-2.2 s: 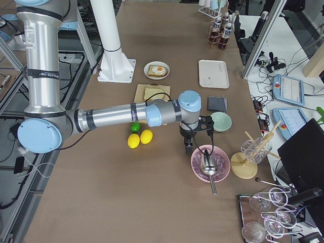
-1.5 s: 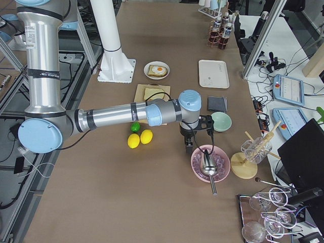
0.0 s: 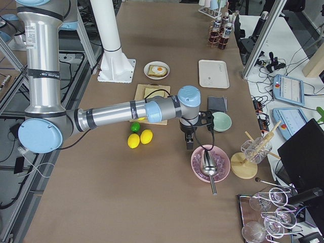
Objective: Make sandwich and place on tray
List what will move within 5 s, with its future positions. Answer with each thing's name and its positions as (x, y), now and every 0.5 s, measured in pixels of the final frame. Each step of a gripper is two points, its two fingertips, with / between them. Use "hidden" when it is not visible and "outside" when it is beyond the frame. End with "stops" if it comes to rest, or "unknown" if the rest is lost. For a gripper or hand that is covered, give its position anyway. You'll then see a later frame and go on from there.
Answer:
plain bread slice: (154, 95) (154, 95) (154, 95) (154, 95) (154, 95) (154, 95) (154, 95) (154, 95) (154, 95) (154, 90) (154, 85)
robot's right gripper: (187, 132)/(189, 148) (185, 120)/(187, 135) (179, 101)/(179, 115) (171, 88)/(170, 100) (162, 85)/(161, 95) (155, 86)/(154, 95) (153, 88)/(152, 97) (153, 92)/(152, 100) (153, 94)/(152, 100) (153, 96)/(153, 97) (153, 94)/(153, 94)

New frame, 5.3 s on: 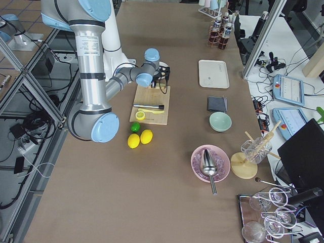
plain bread slice: (154, 83) (156, 76) (157, 69) stops
robot's left gripper: outside outside outside outside outside outside outside outside outside outside (176, 3)/(178, 6)
robot's right gripper: (154, 87)/(154, 87) (158, 73)/(158, 73) (159, 62)/(159, 62) (157, 62)/(157, 62) (157, 65)/(157, 66) (157, 68)/(156, 69) (157, 68)/(156, 72) (161, 65)/(159, 75) (170, 68)/(169, 80) (175, 76)/(175, 88) (177, 92)/(178, 105)

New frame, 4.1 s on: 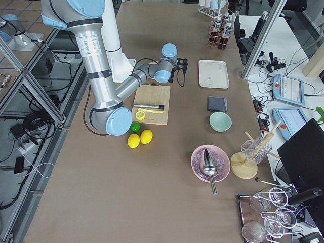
plain bread slice: (157, 67) (157, 67) (157, 67) (157, 67) (157, 67) (157, 67) (157, 67) (157, 67) (159, 66) (162, 64) (165, 62)
round white plate: (156, 70) (156, 70) (156, 70) (156, 70) (156, 70) (156, 70) (156, 70) (156, 70) (158, 69) (162, 67) (165, 65)
bread slice with fried egg: hidden (157, 71) (157, 71) (157, 71) (157, 71) (157, 71) (157, 71) (157, 71) (159, 70) (162, 68) (165, 66)
robot's left gripper: outside outside (175, 9)/(177, 12) (168, 32)/(168, 36) (161, 46)/(161, 51) (160, 55)/(159, 59) (158, 58)/(158, 61) (157, 60)/(157, 62) (157, 60)/(156, 62) (155, 62)/(155, 62) (160, 57)/(160, 58)
robot's right gripper: (172, 69)/(170, 81) (176, 81)/(176, 93) (177, 95)/(178, 107) (177, 101)/(177, 114) (175, 108)/(176, 121) stops

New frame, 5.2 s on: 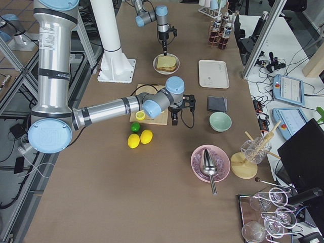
plain bread slice: (167, 62) (183, 61) (200, 59) (206, 63) (211, 66) (214, 69) stops
round white plate: (166, 64) (183, 62) (199, 61) (205, 64) (210, 68) (214, 71) stops
bread slice with fried egg: (167, 65) (183, 64) (200, 63) (206, 66) (211, 70) (214, 73) stops
robot's left gripper: (165, 54)/(165, 55) (178, 50)/(178, 50) (195, 52)/(195, 52) (205, 55)/(205, 55) (210, 59)/(210, 59) (211, 62)/(211, 62) (209, 63)/(210, 65) (208, 55)/(210, 59) (195, 37)/(196, 41) (186, 15)/(185, 19) outside/(182, 0)
robot's right gripper: (174, 109)/(174, 123) (174, 109)/(174, 123) (174, 108)/(174, 122) (175, 107)/(176, 121) (176, 107)/(176, 121) (176, 107)/(177, 121) (176, 107)/(177, 120) (177, 106)/(177, 120) (177, 110)/(178, 124) (177, 124)/(179, 139) (174, 134)/(177, 151)

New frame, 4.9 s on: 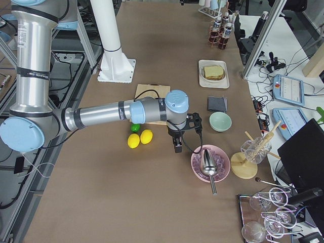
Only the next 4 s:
robot's left gripper: outside/(183, 4) outside outside stops
robot's right gripper: (174, 133)/(177, 149) (174, 136)/(177, 152) (173, 139)/(176, 155) (171, 140)/(174, 157) (171, 141)/(173, 158) (171, 141)/(174, 157) stops

